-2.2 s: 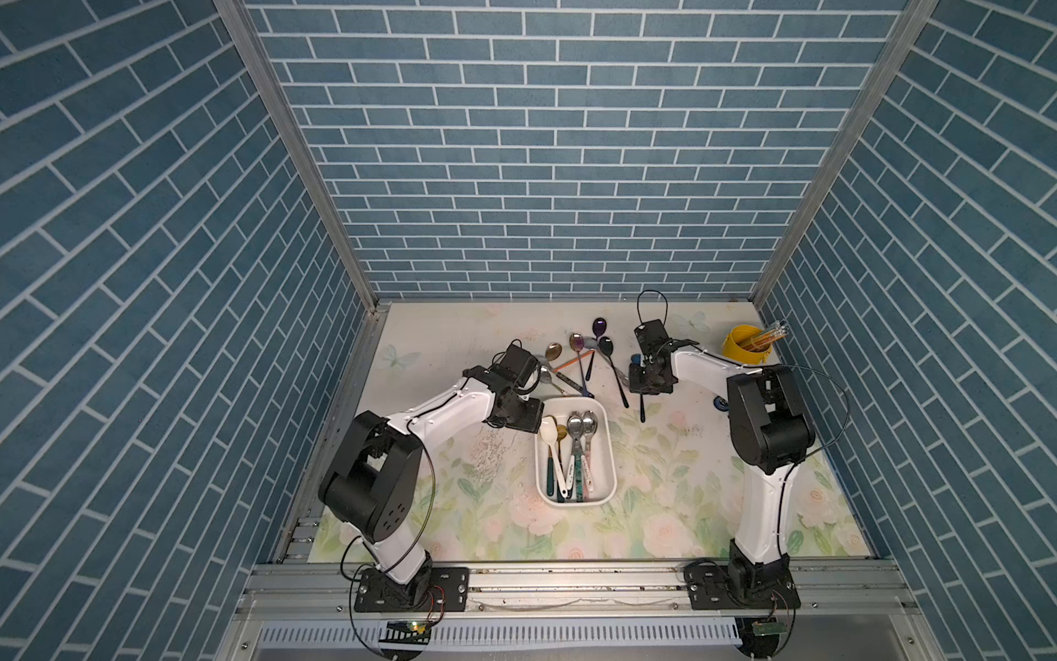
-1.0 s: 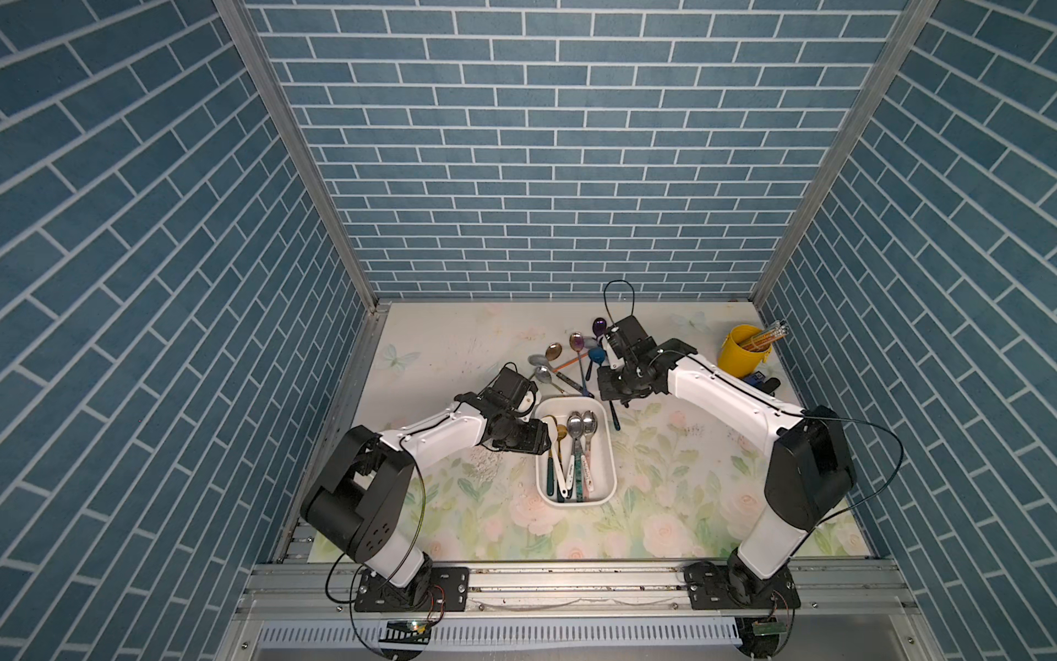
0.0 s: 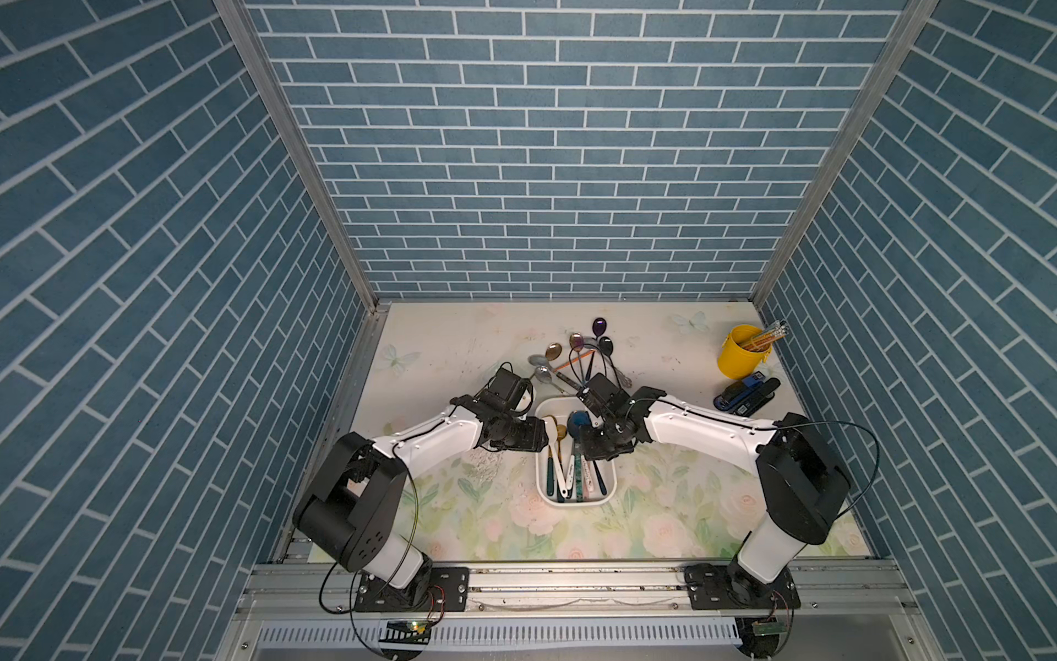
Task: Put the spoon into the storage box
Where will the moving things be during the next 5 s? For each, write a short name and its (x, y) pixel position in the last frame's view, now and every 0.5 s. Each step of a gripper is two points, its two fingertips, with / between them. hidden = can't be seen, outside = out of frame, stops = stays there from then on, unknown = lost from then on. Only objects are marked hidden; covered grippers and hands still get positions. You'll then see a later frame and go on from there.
black spoon: (614, 369) (614, 369) (614, 369) (614, 369) (614, 369) (615, 367) (616, 365) (618, 366) (623, 367) (624, 368) (602, 409)
robot's left gripper: (526, 441)/(548, 442) (522, 443)/(545, 444) (532, 442)/(554, 445) (545, 445)/(567, 447) (550, 444)/(574, 446) (534, 423)/(557, 424) (521, 414)/(545, 415) (518, 416)/(542, 416) (514, 417)/(538, 417) (500, 409)/(524, 408) (495, 412)/(518, 410)
robot's right gripper: (589, 453)/(590, 453) (576, 450)/(587, 448) (595, 386)/(609, 384) (618, 361)/(630, 360) (609, 353)/(620, 352) (610, 357)/(619, 356) (611, 360)/(618, 359) (613, 365)/(617, 364) (614, 366)/(615, 366) (621, 345)/(623, 345) (591, 410)/(593, 410)

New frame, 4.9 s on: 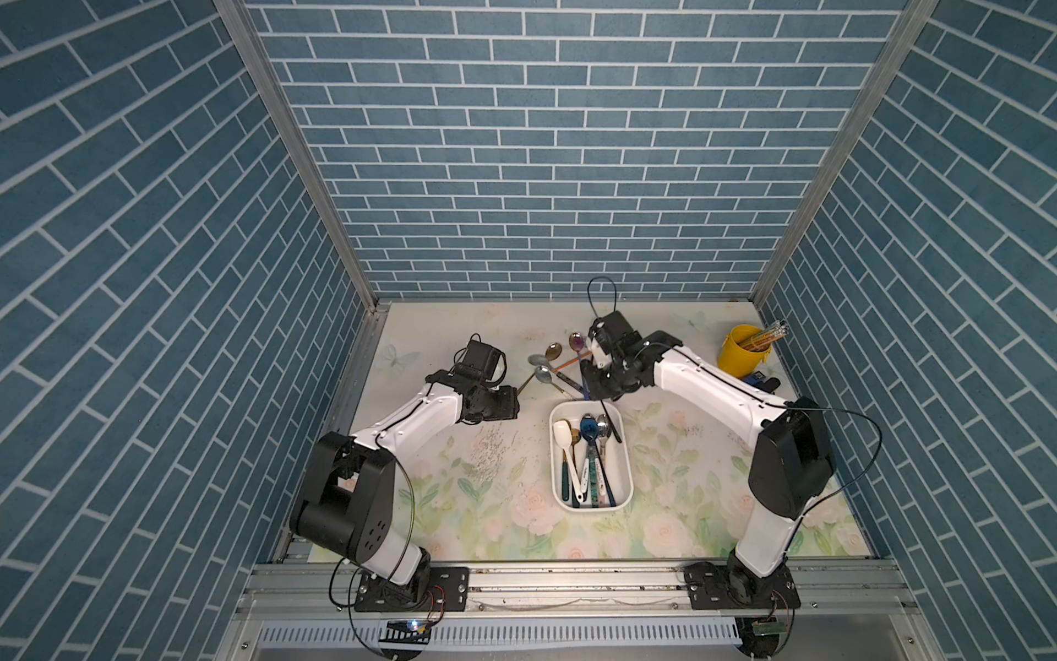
black spoon: (603, 398) (601, 453) stops
silver spoon with ornate handle: (608, 360) (608, 360) (608, 360) (608, 360) (608, 360) (608, 360) (608, 360) (607, 359) (614, 335) (605, 389) (603, 447)
robot's left gripper: (495, 411)/(518, 409) (495, 414)/(519, 413) (495, 416)/(518, 414) (497, 405)/(521, 404) (494, 407)/(518, 406) (493, 407)/(517, 405) (491, 410)/(516, 408) (490, 411)/(515, 409) (493, 424)/(518, 423) (521, 438)/(544, 443) (526, 451)/(549, 458)
robot's right gripper: (595, 389)/(597, 389) (595, 445)/(597, 445) (593, 446)/(598, 445) (594, 392)/(604, 391) (609, 353)/(619, 349) (604, 361)/(614, 356) (601, 364)/(608, 360) (600, 361)/(601, 360) (607, 335)/(609, 335) (605, 381)/(607, 381) (597, 449)/(599, 449)

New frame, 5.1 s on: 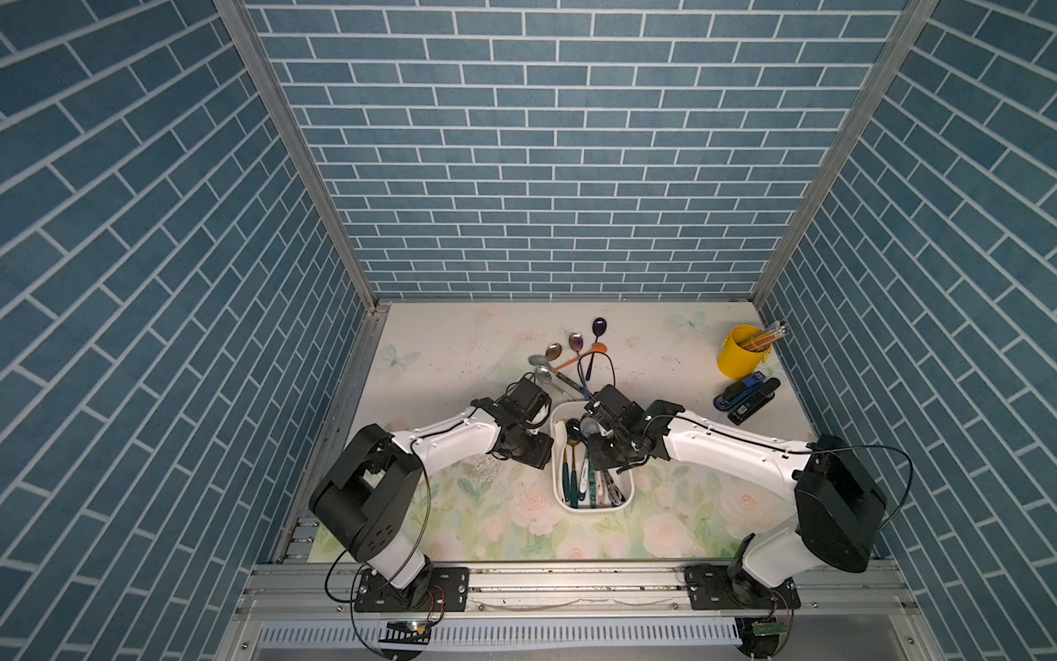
white storage box: (593, 456) (596, 458) (609, 455) (623, 451) stops
blue spoon: (601, 456) (604, 458) (617, 455) (629, 453) stops
black spoon: (596, 458) (601, 458) (614, 455) (628, 453) stops
silver spoon with ornate handle: (603, 458) (604, 459) (616, 455) (628, 451) stops
iridescent purple spoon: (581, 362) (581, 362) (581, 362) (581, 362) (581, 362) (581, 362) (582, 363) (584, 356) (598, 354) (619, 390) (622, 447)
robot's left gripper: (526, 452)/(549, 460) (530, 453)/(553, 462) (543, 448)/(566, 458) (558, 438)/(580, 448) (517, 409)/(542, 414) (498, 410)/(523, 412) (498, 411)/(522, 413) (498, 411)/(522, 413) (501, 408)/(526, 408) (505, 410)/(531, 408) (494, 418)/(523, 412)
robot's right gripper: (598, 456)/(600, 456) (599, 457)/(602, 457) (599, 435)/(613, 433) (626, 395)/(640, 393) (580, 357)/(593, 355) (573, 360)/(585, 358) (577, 369)/(585, 367) (580, 367)/(582, 366) (591, 335)/(593, 335) (612, 421)/(614, 421) (618, 450)/(619, 450)

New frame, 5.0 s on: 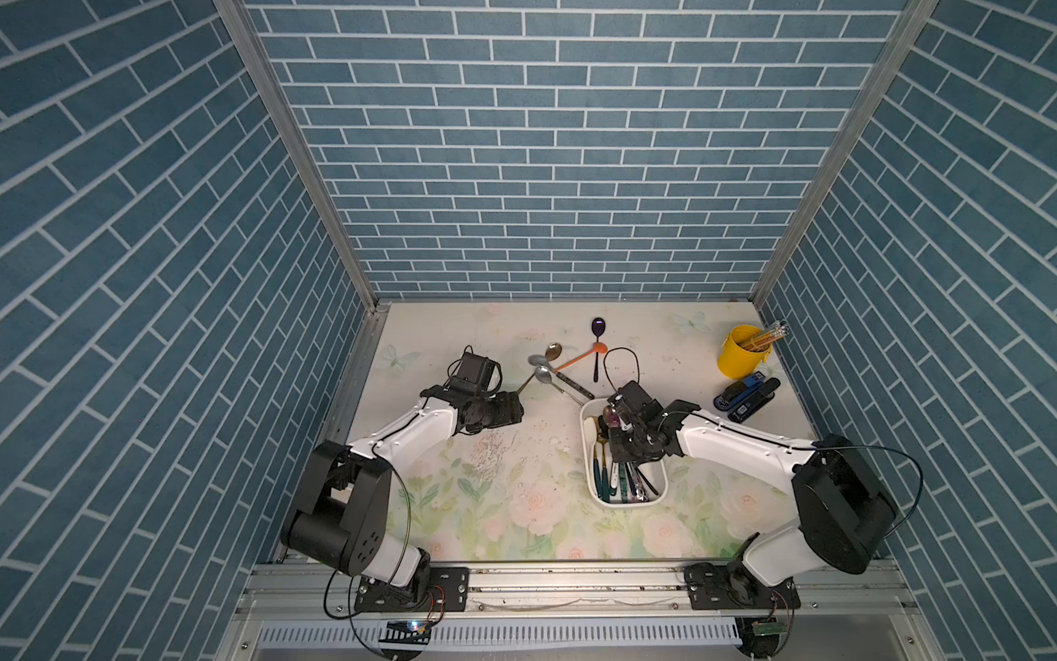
silver spoon with white handle: (560, 388) (560, 388) (560, 388) (560, 388) (560, 388) (560, 388) (553, 384) (554, 348) (615, 404) (625, 437) (625, 453)
robot's left gripper: (493, 418)/(522, 411) (484, 415)/(513, 406) (477, 413)/(506, 404) (473, 414)/(502, 405) (473, 415)/(502, 406) (471, 416)/(500, 407) (468, 416)/(497, 407) (466, 409)/(495, 401) (476, 413)/(505, 406) stops
robot's right gripper: (618, 450)/(620, 450) (617, 446)/(630, 445) (571, 381)/(585, 374) (563, 390)/(573, 383) (562, 400)/(572, 393) (562, 397)/(565, 395) (551, 391)/(553, 389) (550, 352)/(553, 350) (613, 412)/(617, 411) (619, 438)/(623, 438) (617, 453)/(621, 452)

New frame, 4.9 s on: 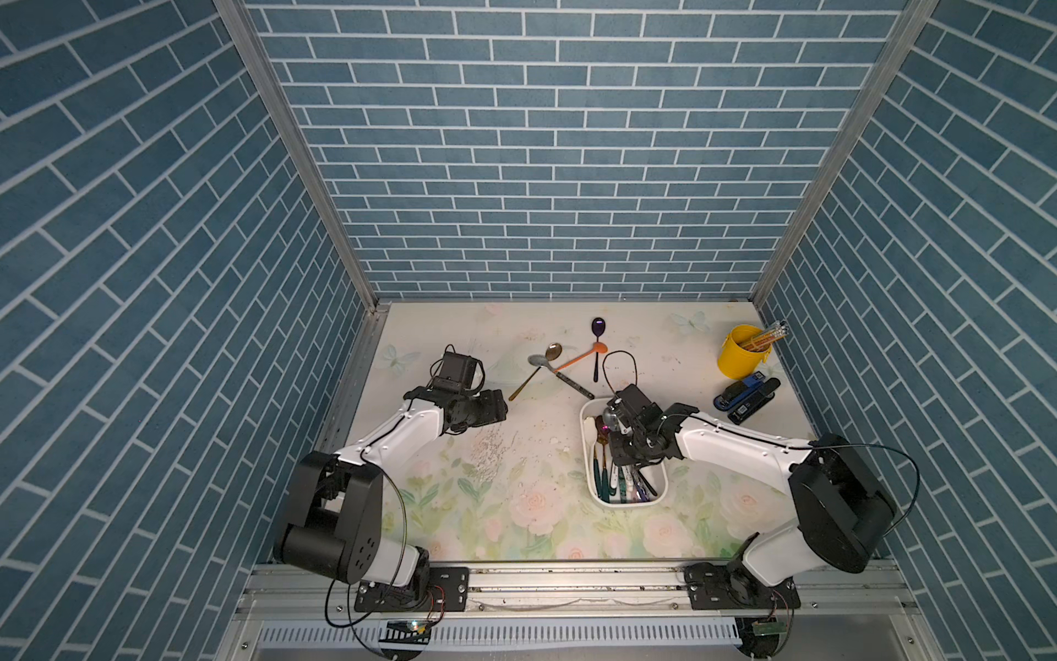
steel spoon with dark handle: (560, 375) (560, 375) (560, 375) (560, 375) (560, 375) (557, 377) (545, 388) (576, 406) (606, 424) (627, 441) (628, 451)
robot's right gripper: (618, 453)/(622, 453) (604, 420)/(616, 417) (556, 368)/(568, 359) (567, 377)/(579, 369) (563, 385)/(575, 377) (556, 389)/(563, 384) (546, 392)/(549, 389) (545, 373)/(549, 371) (597, 401)/(602, 400) (620, 449)/(625, 448) (616, 449)/(623, 449)

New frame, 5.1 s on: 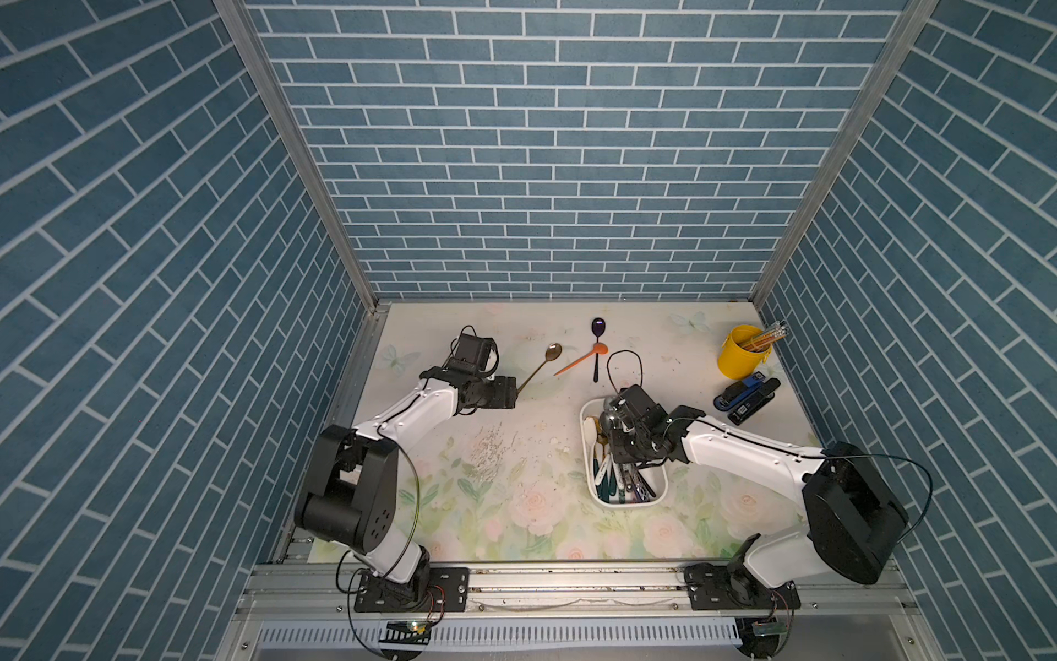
white storage box: (623, 451) (623, 451) (623, 451) (623, 451) (621, 450) (614, 444) (606, 438) (590, 431) stops
blue spoon: (629, 453) (629, 453) (629, 453) (629, 453) (628, 452) (619, 446) (611, 441) (596, 434) stops
black spoon: (628, 453) (628, 453) (628, 453) (628, 453) (626, 452) (619, 447) (611, 442) (596, 436) stops
silver spoon with ornate handle: (628, 451) (628, 451) (628, 451) (628, 451) (626, 450) (618, 445) (609, 439) (595, 433) stops
iridescent purple spoon: (624, 454) (624, 454) (624, 454) (624, 454) (623, 453) (615, 448) (608, 442) (593, 436) stops
silver spoon with white handle: (619, 453) (619, 453) (618, 452) (613, 449) (611, 448) (603, 441) (595, 434) (580, 428) stops
steel spoon with dark handle: (628, 453) (626, 453) (626, 453) (626, 453) (624, 452) (615, 446) (606, 441) (591, 434) stops
copper spoon: (537, 370) (537, 370) (537, 370) (536, 370) (535, 372) (536, 373) (537, 375) (545, 391) (562, 412) (569, 429) (570, 433)
robot's left gripper: (487, 395)/(517, 395) (516, 364)/(541, 374) (522, 369)/(543, 379) (532, 370)/(544, 375) (536, 371)/(537, 372) (535, 373)/(536, 374) (537, 373)/(538, 373) (542, 391)/(544, 391) (564, 408)/(566, 408) (568, 428)/(569, 428) (561, 420)/(575, 420)
robot's right gripper: (615, 450)/(624, 449) (607, 422)/(623, 421) (623, 414)/(638, 414) (631, 417)/(646, 417) (634, 419)/(650, 419) (643, 447)/(658, 447) (636, 439)/(638, 440) (611, 428)/(618, 429) (619, 411)/(631, 413) (631, 402)/(643, 404) (618, 359)/(632, 360)

